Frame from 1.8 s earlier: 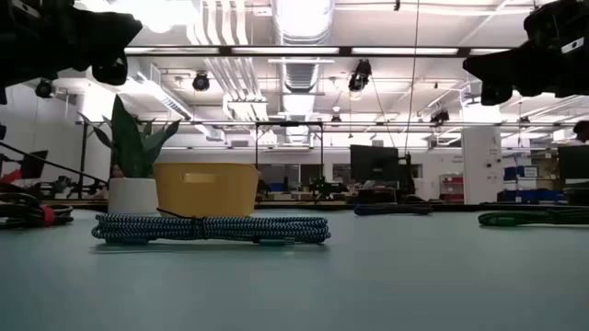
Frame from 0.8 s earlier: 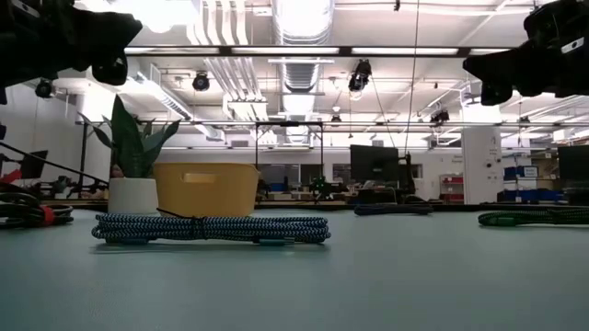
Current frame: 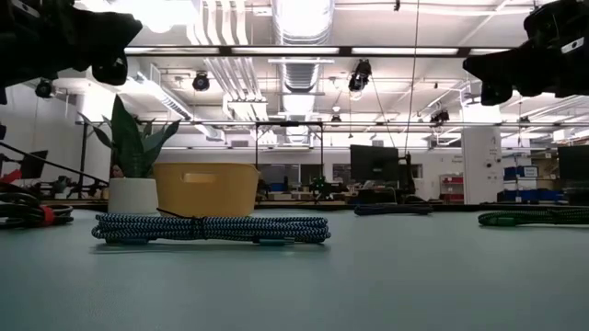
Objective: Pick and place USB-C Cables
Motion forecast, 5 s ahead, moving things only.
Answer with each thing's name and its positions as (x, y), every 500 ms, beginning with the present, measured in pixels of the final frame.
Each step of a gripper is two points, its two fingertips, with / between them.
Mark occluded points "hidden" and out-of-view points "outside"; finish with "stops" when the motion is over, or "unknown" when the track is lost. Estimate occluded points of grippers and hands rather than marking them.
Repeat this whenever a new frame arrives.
robot's left gripper: (133, 22)/(127, 18) (133, 22)/(127, 18) (133, 22)/(127, 18) (133, 22)/(127, 18) (133, 22)/(127, 18) (130, 15)/(124, 8) (137, 19)/(133, 12) outside outside stops
robot's right gripper: (463, 85)/(463, 85) (463, 84)/(463, 84) (463, 85)/(463, 85) (463, 84)/(463, 84) (463, 82)/(463, 82) (458, 71)/(458, 71) (455, 46)/(455, 46) (427, 64)/(427, 64) (399, 85)/(399, 85) (406, 90)/(406, 90) (480, 134)/(480, 134)

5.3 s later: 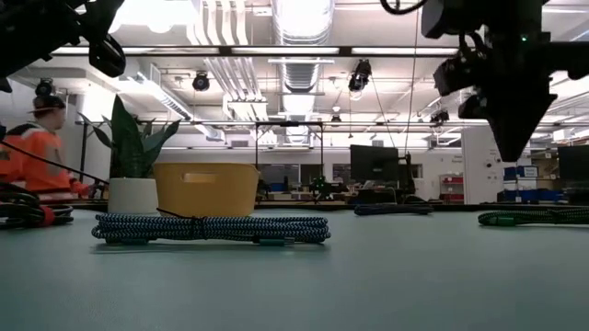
green braided cable bundle: (543, 218) (543, 218) (543, 218) (543, 218) (543, 218) (543, 217) (543, 216) (540, 212) (521, 199) (481, 178) (424, 157)
robot's right gripper: (513, 161)/(513, 161) (521, 180)/(515, 181) (536, 207)/(519, 204) (533, 219)/(517, 214) (520, 227)/(507, 220) (517, 226)/(509, 223) (513, 225)/(512, 224) (511, 220)/(510, 220) (493, 198)/(492, 198) (434, 158)/(433, 159) (384, 132)/(384, 133)

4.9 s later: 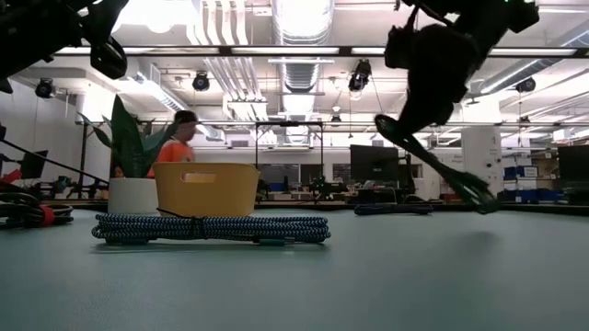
green braided cable bundle: (437, 165) (370, 127) (319, 67) (275, 53) (244, 40) (239, 38) (245, 51) (239, 60) (238, 73) (238, 79) (234, 80)
robot's right gripper: (395, 139)/(395, 140) (343, 92)/(343, 93) (309, 32)/(309, 33) (277, 13)/(278, 15) outside (240, 2)/(241, 4) (250, 26)/(251, 28) (246, 48)/(247, 50) (247, 68)/(248, 70) (251, 74)/(252, 76) (245, 69)/(246, 71)

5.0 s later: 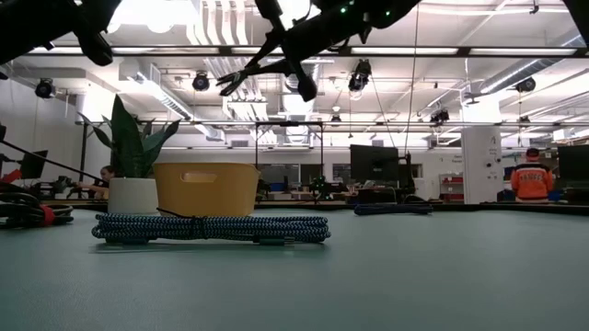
green braided cable bundle: (234, 80) (216, 94) (212, 114) (217, 128) (223, 136) (228, 143) (229, 146) (228, 155) (227, 158) (231, 169) (232, 173)
robot's right gripper: (245, 69)/(246, 71) (224, 80)/(225, 82) (216, 101)/(218, 103) (230, 124)/(232, 126) (232, 126)/(234, 127) (236, 134)/(238, 135) (236, 135)/(237, 136) (236, 146)/(238, 147) (235, 148)/(237, 149) (235, 156)/(237, 157) (234, 160)/(236, 162)

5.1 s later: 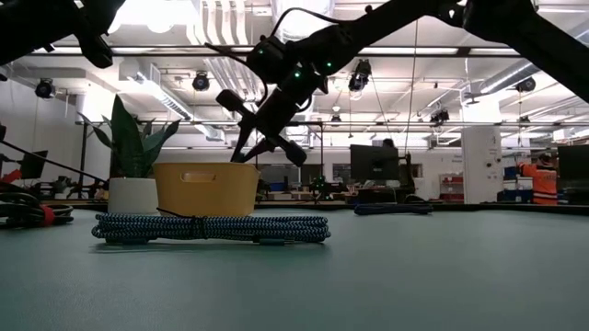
green braided cable bundle: (232, 174) (227, 175) (221, 176) (216, 177) (213, 177) (209, 178) stops
robot's right gripper: (234, 162)/(235, 163) (232, 161)/(234, 162) (229, 158)/(231, 160) (217, 147)/(218, 148) (204, 151)/(206, 152) (204, 159)/(206, 160) stops

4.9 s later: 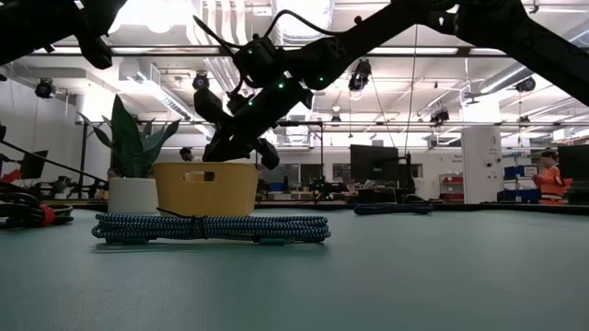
robot's left gripper: outside outside outside outside outside (138, 1)/outside outside outside outside outside (88, 90)/(88, 90)
robot's right gripper: (205, 160)/(207, 161) (204, 160)/(207, 161) (201, 157)/(210, 163) (201, 155)/(210, 161) (220, 121)/(227, 125) (233, 79)/(237, 83) (302, 64)/(303, 67) (351, 27)/(350, 29) (374, 11)/(373, 14) (376, 11)/(374, 13) (378, 9)/(377, 11)

